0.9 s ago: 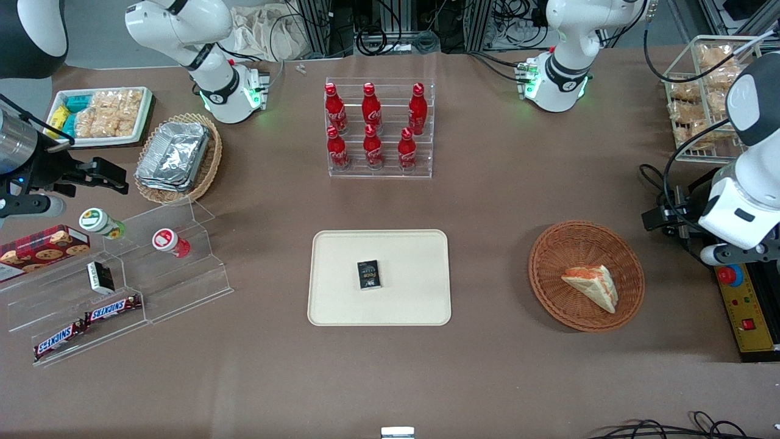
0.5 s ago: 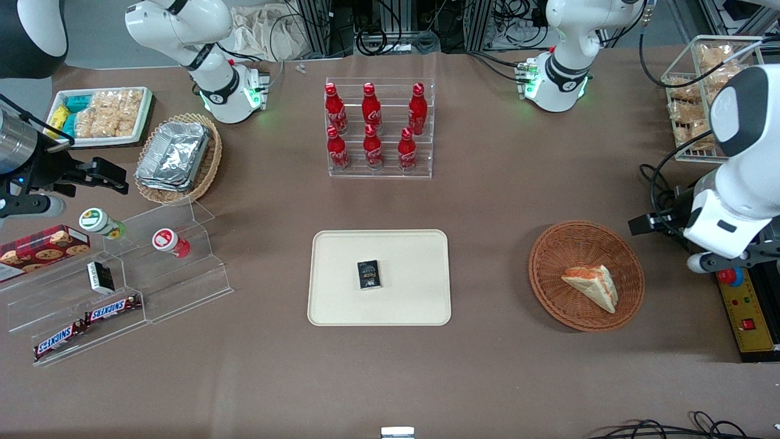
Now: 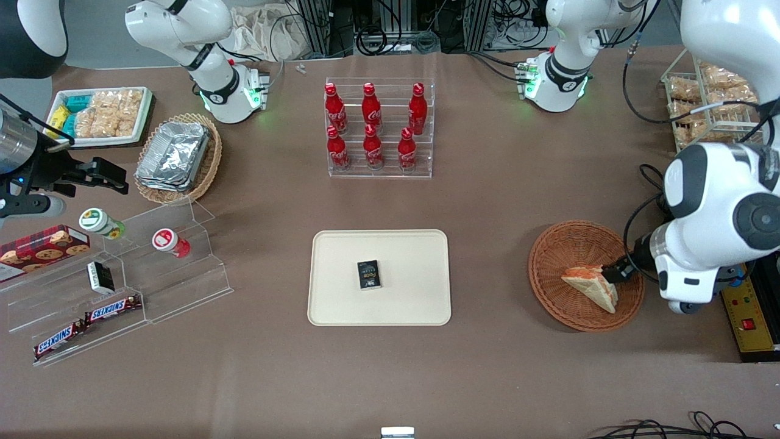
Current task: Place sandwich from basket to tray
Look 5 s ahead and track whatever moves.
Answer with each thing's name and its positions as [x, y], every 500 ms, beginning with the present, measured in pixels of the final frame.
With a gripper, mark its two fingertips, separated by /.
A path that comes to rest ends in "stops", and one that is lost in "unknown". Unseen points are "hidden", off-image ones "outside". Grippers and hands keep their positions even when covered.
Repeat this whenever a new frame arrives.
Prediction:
gripper: [614, 278]/[643, 253] [619, 299]/[636, 268] [607, 301]/[622, 270] [595, 298]/[608, 269] [594, 296]/[604, 276] [615, 287]/[621, 277] [606, 261]/[614, 256] [496, 260]/[504, 259] [428, 270]/[435, 269] [422, 272]/[429, 271] [416, 279]/[444, 278]

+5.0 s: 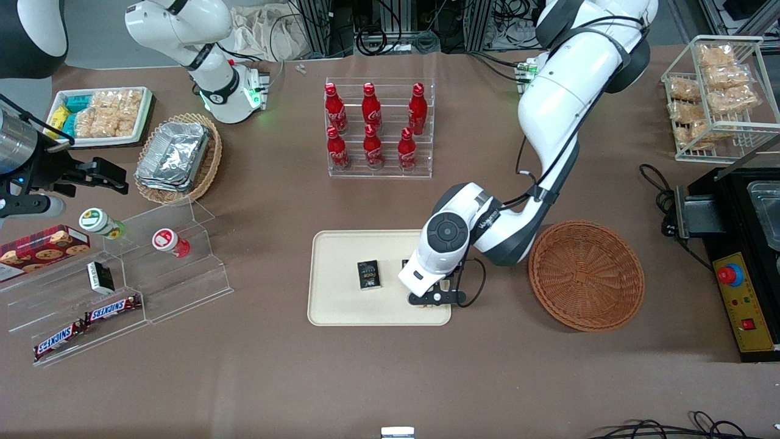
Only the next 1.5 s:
gripper: [416, 279]/[443, 278] [467, 267]/[506, 260] [553, 264]/[594, 251] [617, 235]/[662, 226]

